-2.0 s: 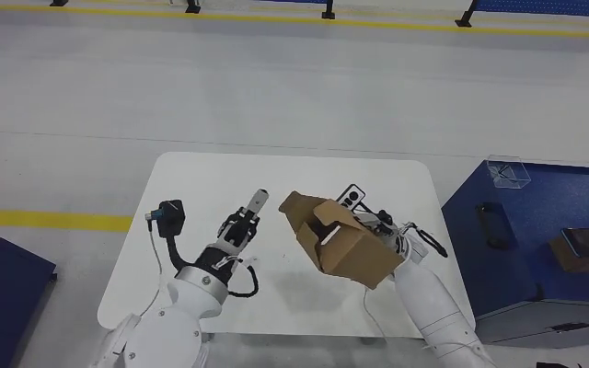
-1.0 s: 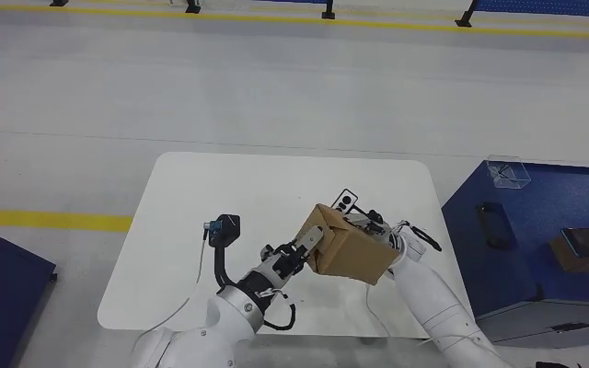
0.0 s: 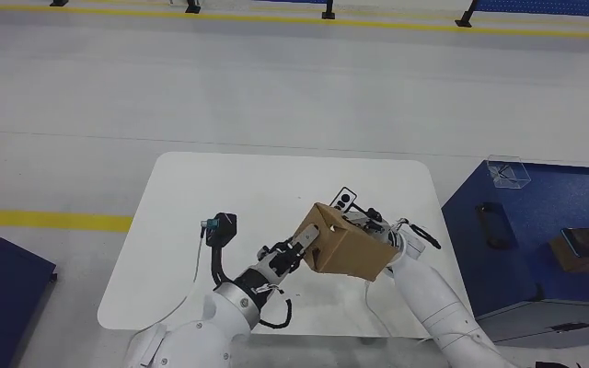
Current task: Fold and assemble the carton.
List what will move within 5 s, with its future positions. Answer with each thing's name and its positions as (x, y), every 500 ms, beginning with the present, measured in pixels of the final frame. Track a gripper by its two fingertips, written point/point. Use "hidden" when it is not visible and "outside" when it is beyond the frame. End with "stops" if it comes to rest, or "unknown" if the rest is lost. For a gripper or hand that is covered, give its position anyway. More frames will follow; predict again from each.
brown cardboard carton: (346, 243) (346, 243) (344, 236) (333, 206) (326, 221) (315, 246) (322, 244) (313, 244) (305, 244) stops
robot's left gripper: (278, 253)/(316, 226) (277, 253)/(318, 225) (276, 239)/(313, 211) stops
robot's right gripper: (344, 217)/(343, 218) (344, 217)/(343, 218) (344, 217)/(343, 218) (323, 167)/(323, 168) (327, 196)/(326, 196) (324, 243)/(324, 243) (334, 244)/(334, 244) (321, 241)/(306, 248) (311, 190)/(311, 191) (338, 161)/(337, 162) (336, 176)/(336, 176)

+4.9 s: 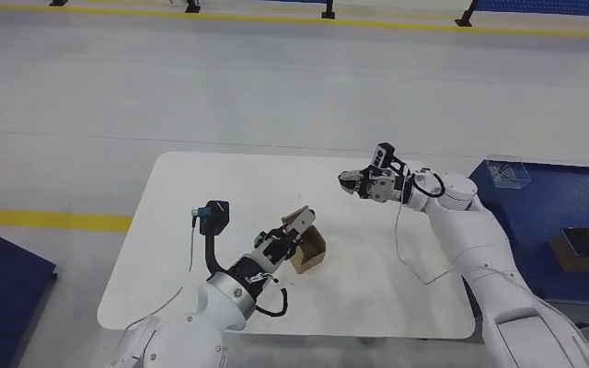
robot's left gripper: (276, 239)/(313, 211) (276, 239)/(313, 211) (280, 255)/(316, 228) (266, 273)/(306, 243) (260, 266)/(299, 235) (257, 264)/(297, 236) (261, 268)/(302, 242) stops
robot's right gripper: (337, 176)/(337, 177) (336, 176)/(336, 176) (334, 189)/(334, 190) (333, 210)/(340, 220) (325, 220)/(334, 228) (316, 228)/(327, 236) (311, 235)/(323, 242) (319, 225)/(330, 233) (313, 237)/(326, 243) (309, 246)/(325, 252) (308, 246)/(323, 251)

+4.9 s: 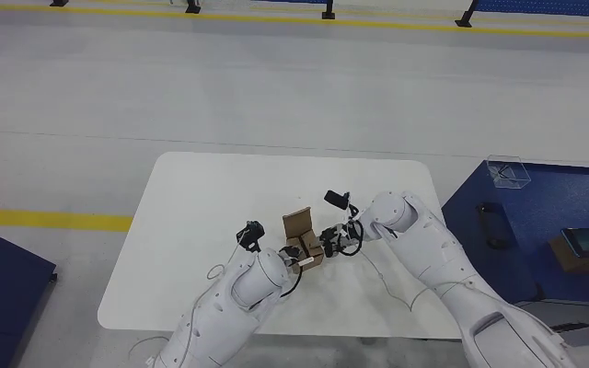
robot's left gripper: (264, 273)/(303, 245) (269, 268)/(311, 241) (221, 247)/(259, 212) (239, 235)/(280, 209) (250, 245)/(292, 221) (255, 261)/(297, 238) (258, 263)/(301, 241) (263, 262)/(306, 241) (266, 266)/(310, 245) stops
robot's right gripper: (308, 245)/(323, 251) (307, 233)/(323, 240) (329, 268)/(342, 272) (322, 276)/(334, 279) (319, 255)/(328, 259) (316, 242)/(326, 248) (326, 229)/(335, 241) (321, 244)/(331, 254) (316, 246)/(326, 255) (313, 247)/(323, 256) (318, 248)/(329, 257)

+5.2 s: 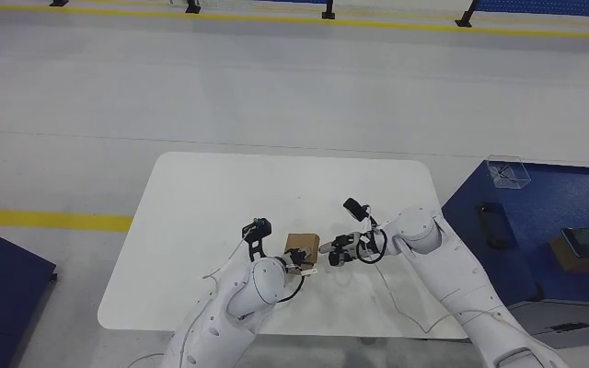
robot's left gripper: (267, 268)/(312, 247) (267, 269)/(312, 249) (268, 270)/(312, 250) (265, 258)/(309, 234) (246, 257)/(290, 232) (253, 261)/(297, 237) (255, 265)/(299, 241) (258, 266)/(302, 243) (259, 266)/(303, 242) (261, 270)/(304, 244) (262, 270)/(304, 243)
robot's right gripper: (317, 249)/(328, 258) (313, 251)/(323, 259) (309, 250)/(319, 259) (307, 250)/(317, 259) (313, 243)/(322, 252) (311, 239)/(319, 248) (309, 240)/(318, 250) (305, 242)/(315, 252) stops

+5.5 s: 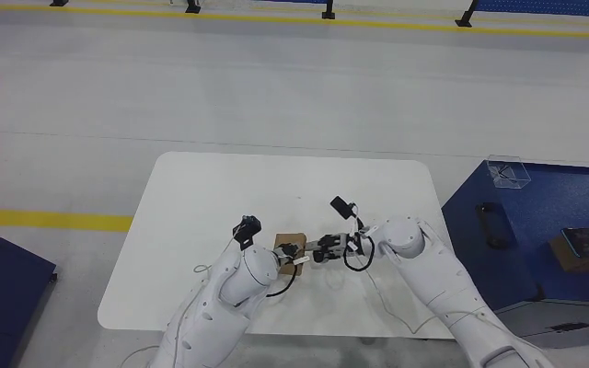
robot's left gripper: (262, 270)/(303, 243) (260, 271)/(301, 243) (260, 273)/(300, 245) (260, 272)/(301, 244) (259, 273)/(300, 245) (257, 268)/(298, 239) (255, 259)/(299, 233) (255, 259)/(299, 233) (255, 259)/(299, 233) (255, 259)/(299, 233) (259, 248)/(312, 238)
robot's right gripper: (302, 247)/(312, 254) (304, 247)/(314, 254) (301, 247)/(311, 253) (299, 246)/(310, 252) (299, 244)/(309, 251) (305, 229)/(314, 237) (305, 229)/(306, 229) (296, 240)/(296, 240) (293, 243)/(293, 243) (293, 238)/(293, 239) (321, 202)/(321, 202)

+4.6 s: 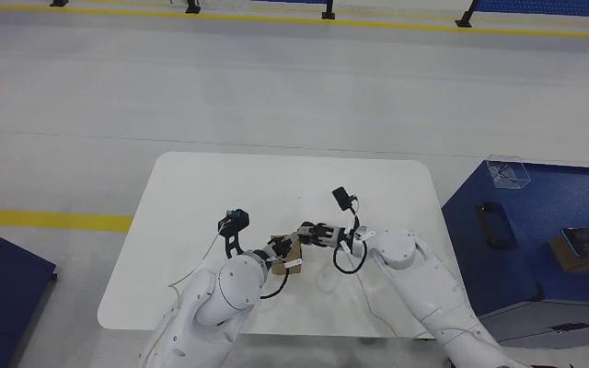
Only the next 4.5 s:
brown cardboard carton: (286, 254) (286, 254) (286, 254) (286, 253) (286, 253) (285, 252) (284, 250) (285, 246) (290, 244) (295, 241)
robot's left gripper: (255, 259)/(299, 233) (260, 247)/(316, 244) (268, 248)/(320, 252) (263, 256)/(315, 258) (258, 252)/(308, 252) (260, 252)/(310, 253) (259, 252)/(308, 253) (261, 251)/(304, 251) (264, 248)/(302, 247) (278, 249)/(305, 238)
robot's right gripper: (296, 231)/(296, 231) (321, 201)/(321, 202) (319, 195)/(322, 218) (315, 197)/(320, 222) (314, 197)/(319, 223) (313, 198)/(317, 223) (313, 198)/(318, 224) (311, 198)/(316, 224) (309, 197)/(315, 223) (336, 175)/(330, 210)

